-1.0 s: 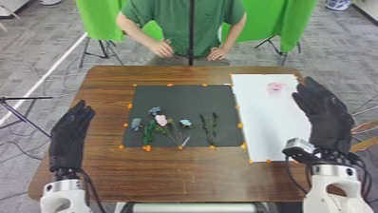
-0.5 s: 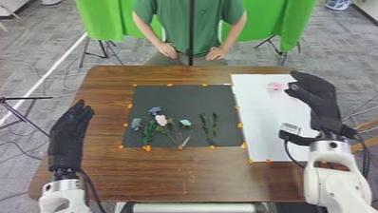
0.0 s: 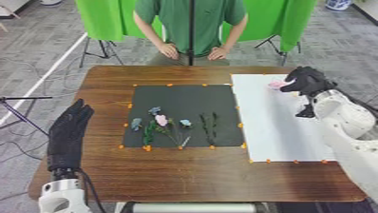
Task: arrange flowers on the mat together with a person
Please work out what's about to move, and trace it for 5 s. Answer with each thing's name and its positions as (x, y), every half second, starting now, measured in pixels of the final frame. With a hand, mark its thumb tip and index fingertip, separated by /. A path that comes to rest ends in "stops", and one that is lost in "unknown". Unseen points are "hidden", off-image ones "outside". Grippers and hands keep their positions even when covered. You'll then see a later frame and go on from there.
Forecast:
small cream daisy: (294, 95) (294, 95) (294, 95) hidden hidden hidden (206, 100) (208, 105) (209, 108) stops
right robot hand: (281, 89)/(285, 80) (289, 90)/(297, 79) (291, 96)/(298, 85) (294, 99)/(294, 93) (289, 91)/(290, 86) (243, 96)/(243, 90) (207, 100)/(206, 94) (209, 105)/(208, 99) (211, 102)/(209, 96) (213, 89)/(212, 82) (214, 76)/(214, 67)

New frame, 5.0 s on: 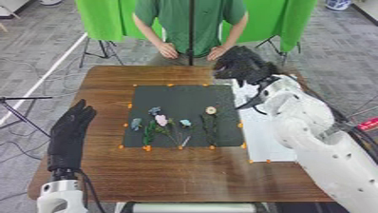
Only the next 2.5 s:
large pink flower: hidden hidden (275, 87) (262, 81) (233, 114) (227, 124)
left robot hand: (96, 111)/(84, 99) (104, 111)/(93, 99) (112, 110)/(102, 98) (116, 110)/(106, 97) stops
right robot hand: (214, 76)/(214, 67) (237, 92)/(238, 81) (259, 107)/(263, 95) stops
human hand on the left: (173, 46)/(178, 56) (217, 65)/(223, 69) (261, 84)/(268, 81) (260, 82)/(265, 79) (232, 112)/(232, 116) (176, 59)/(175, 65)

